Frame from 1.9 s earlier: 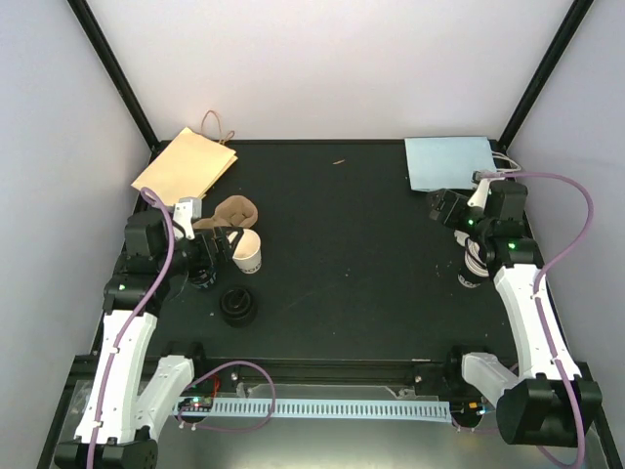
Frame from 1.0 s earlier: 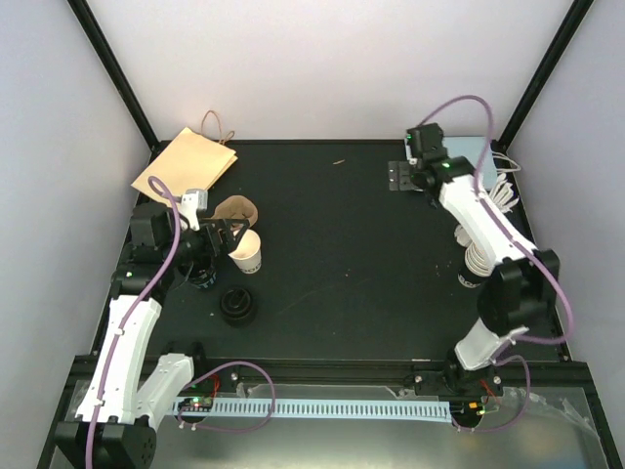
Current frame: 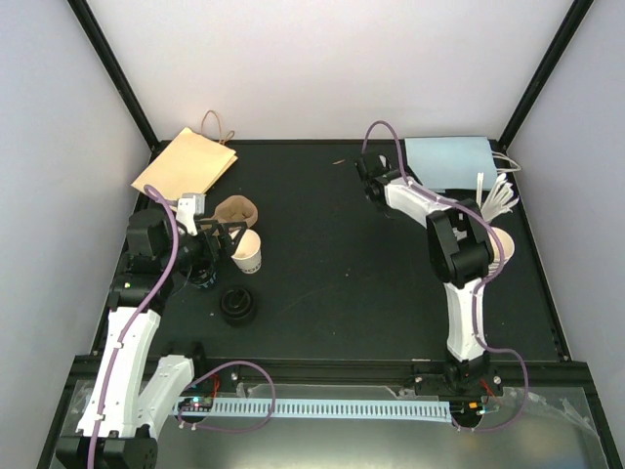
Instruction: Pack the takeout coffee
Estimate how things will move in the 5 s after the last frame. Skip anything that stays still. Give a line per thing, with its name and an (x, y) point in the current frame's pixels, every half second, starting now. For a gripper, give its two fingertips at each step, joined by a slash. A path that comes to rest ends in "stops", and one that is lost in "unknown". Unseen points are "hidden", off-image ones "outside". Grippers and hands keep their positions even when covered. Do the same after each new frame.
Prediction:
light blue paper bag: (450, 163) (450, 163) (450, 163) (450, 163) (452, 163) (455, 140) (410, 111) (348, 114) (341, 145) (334, 162) (330, 167)
left gripper: (246, 224)/(244, 228) (248, 225)/(246, 229) (249, 225)/(247, 229) (250, 225)/(248, 229) (250, 225)/(248, 229) (249, 224)/(247, 228) (247, 221)/(245, 225) (253, 218)/(252, 222) (253, 208)/(252, 211) (256, 200)/(255, 204) (255, 198)/(254, 203)
right gripper: (373, 198)/(383, 207) (376, 215)/(388, 225) (406, 184)/(403, 197) (422, 169)/(418, 182) (425, 178)/(423, 184) (437, 155)/(435, 160) (387, 152)/(387, 157) (377, 156)/(377, 161) (375, 185)/(374, 190) (376, 200)/(375, 205) (375, 204)/(374, 209)

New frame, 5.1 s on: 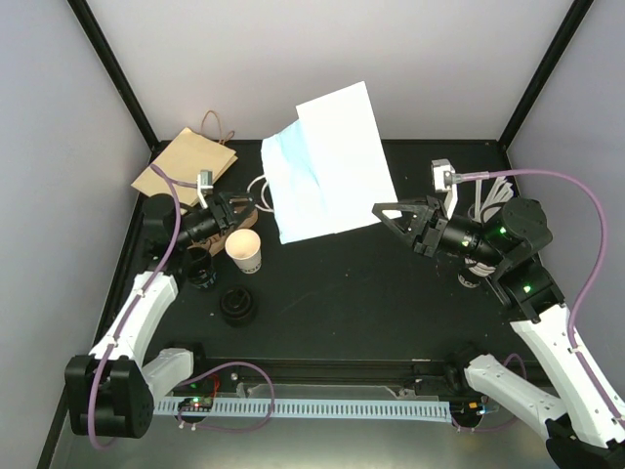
light blue paper bag: (329, 168) (329, 169) (329, 180) (329, 228) (307, 245) (302, 244) (310, 248) (321, 253) (321, 249) (311, 259) (314, 255)
left gripper: (255, 197)/(254, 203) (251, 196)/(253, 206) (250, 197)/(254, 206) (260, 202)/(261, 205) (295, 203)/(295, 207) (294, 193)/(294, 197) (303, 198)/(303, 201) (313, 204)/(313, 208) (311, 207)/(311, 211) (292, 222)/(291, 226) (294, 241)/(293, 245)
right gripper: (374, 205)/(373, 210) (373, 206)/(372, 211) (375, 207)/(374, 213) (385, 218)/(384, 225) (388, 242)/(389, 256) (379, 251)/(381, 269) (364, 257)/(368, 277) (353, 266)/(359, 286) (365, 286)/(373, 306) (380, 284)/(385, 304) (366, 284)/(374, 303)

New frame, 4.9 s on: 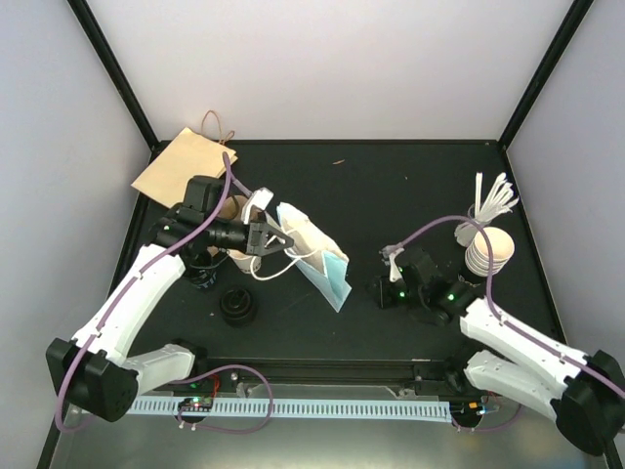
light blue paper bag: (314, 254) (311, 259) (303, 259) (303, 260) (303, 260) (303, 261) (316, 264) (329, 259) (342, 254) (338, 256) (313, 251)
left gripper: (294, 240)/(293, 244) (294, 248)/(293, 252) (289, 253)/(288, 257) (288, 255)/(287, 259) (287, 256)/(286, 260) (287, 257)/(286, 261) (280, 250)/(279, 254) (270, 244)/(269, 248) (260, 237)/(260, 241) (281, 222)/(281, 226) (310, 196)/(310, 200)
right gripper: (369, 285)/(378, 305) (345, 273)/(352, 289) (333, 288)/(340, 306) (334, 280)/(341, 296) (333, 275)/(339, 291) (330, 274)/(335, 288) (348, 266)/(355, 284) (372, 261)/(376, 273) (396, 257)/(398, 262) (394, 260)/(397, 265) (385, 255)/(388, 267)

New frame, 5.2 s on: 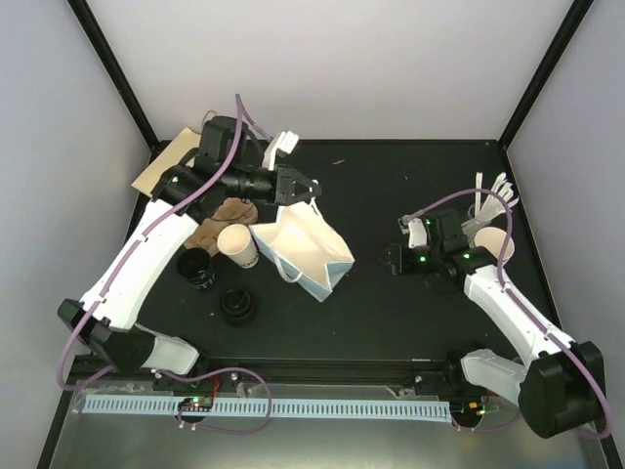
light blue paper bag: (305, 249) (337, 248) (355, 247) (362, 246) stops
white paper cup: (238, 246) (246, 246) (243, 246) (243, 246) (243, 246) (243, 246) (243, 246) (243, 246) (243, 246) (242, 235) (234, 217)
left gripper: (320, 188)/(319, 191) (332, 186)/(331, 190) (350, 179)/(349, 183) (329, 185)/(329, 189) (275, 192)/(276, 204) (233, 199)/(226, 219) (233, 207)/(196, 234) (237, 219)/(211, 236) (236, 233)/(227, 240) (231, 225)/(225, 231) (220, 211)/(216, 218)
right gripper: (382, 253)/(385, 268) (372, 258)/(377, 275) (384, 241)/(387, 264) (394, 217)/(398, 243) (393, 212)/(397, 240) (393, 212)/(399, 240) (399, 219)/(410, 244) (397, 221)/(407, 245) stops

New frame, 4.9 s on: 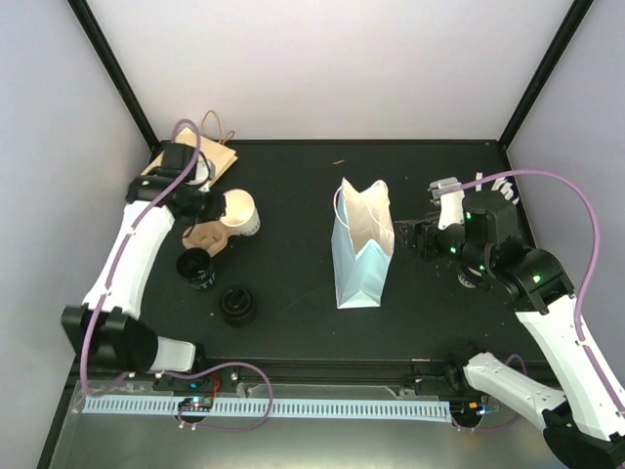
white paper cup: (240, 212) (207, 236) (174, 259) (161, 269) stops
brown pulp cup carrier: (221, 225) (221, 225) (221, 225) (221, 225) (221, 225) (221, 225) (221, 225) (241, 226) (261, 227) (267, 228) (267, 228)
brown pulp cup carrier: (221, 227) (221, 227) (221, 227) (221, 227) (221, 227) (221, 227) (221, 227) (241, 228) (261, 229) (267, 230) (267, 230)
left gripper: (226, 207)/(222, 213) (198, 229)/(193, 236) (170, 250)/(164, 259) (170, 243)/(167, 253) (187, 218)/(188, 230) (206, 200)/(206, 213) (234, 218)/(212, 228) (255, 221)/(239, 228) (275, 223)/(266, 227) (293, 222)/(282, 221) (308, 219)/(290, 215)
right gripper: (394, 223)/(404, 246) (394, 225)/(405, 248) (394, 227)/(405, 250) (394, 227)/(405, 250) (394, 227)/(405, 249) (394, 227)/(404, 249) (394, 226)/(404, 249) (384, 220)/(381, 243) (374, 215)/(356, 236) (382, 212)/(360, 234) (394, 211)/(371, 233)

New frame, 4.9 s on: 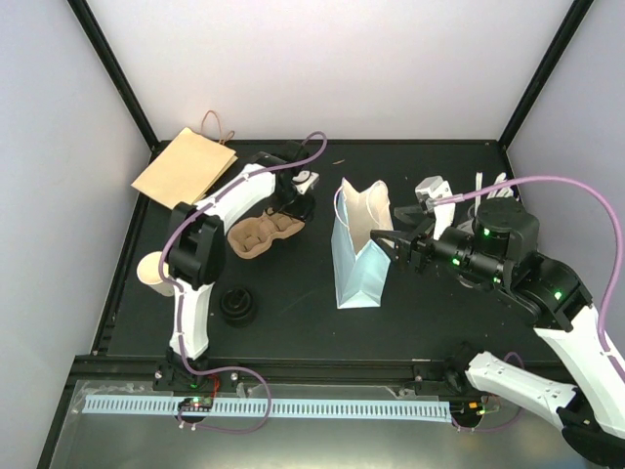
light blue paper bag: (362, 246) (362, 246) (362, 246) (362, 246) (362, 246) (362, 246) (362, 246) (362, 246) (365, 245) (364, 242) (360, 228)
brown pulp cup carrier: (267, 228) (267, 228) (266, 228) (264, 227) (263, 226) (262, 238) (265, 267) (292, 305) (303, 313) stops
brown pulp cup carrier: (267, 230) (267, 230) (266, 230) (265, 231) (273, 237) (278, 240) stops
left gripper: (309, 219)/(291, 215) (307, 222)/(287, 217) (302, 220)/(288, 215) (297, 215)/(290, 212) (290, 206)/(284, 205) (286, 219)/(281, 218) (290, 258)/(284, 257) (311, 303)/(306, 301) (326, 311)/(320, 309) (295, 314)/(282, 312) (279, 299)/(270, 298)
right gripper: (394, 211)/(371, 233) (394, 211)/(370, 233) (394, 211)/(369, 233) (393, 213)/(368, 234) (393, 215)/(368, 235) (395, 219)/(371, 239) (402, 231)/(377, 249) (410, 264)/(386, 271) (390, 282)/(381, 285) (383, 279)/(375, 283) (372, 258)/(368, 263)

